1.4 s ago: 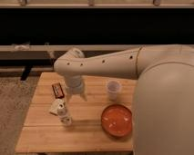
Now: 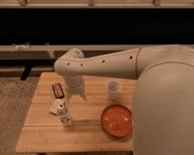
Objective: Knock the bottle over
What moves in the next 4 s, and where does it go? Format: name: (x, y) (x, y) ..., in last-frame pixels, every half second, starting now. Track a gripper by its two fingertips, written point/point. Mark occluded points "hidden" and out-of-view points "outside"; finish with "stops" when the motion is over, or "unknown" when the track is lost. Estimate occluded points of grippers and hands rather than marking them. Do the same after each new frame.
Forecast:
small white bottle: (64, 115) (64, 115) (64, 115) (60, 115) (54, 115) (52, 115) (52, 116) (51, 116) (53, 116)
robot's right gripper: (68, 102)/(87, 100) (68, 102)/(87, 100) (70, 106)/(89, 103) (63, 113)/(83, 110) (51, 115)/(71, 110) (48, 116)/(68, 111) (41, 122)/(63, 116) (34, 122)/(56, 114) (41, 115)/(61, 107)

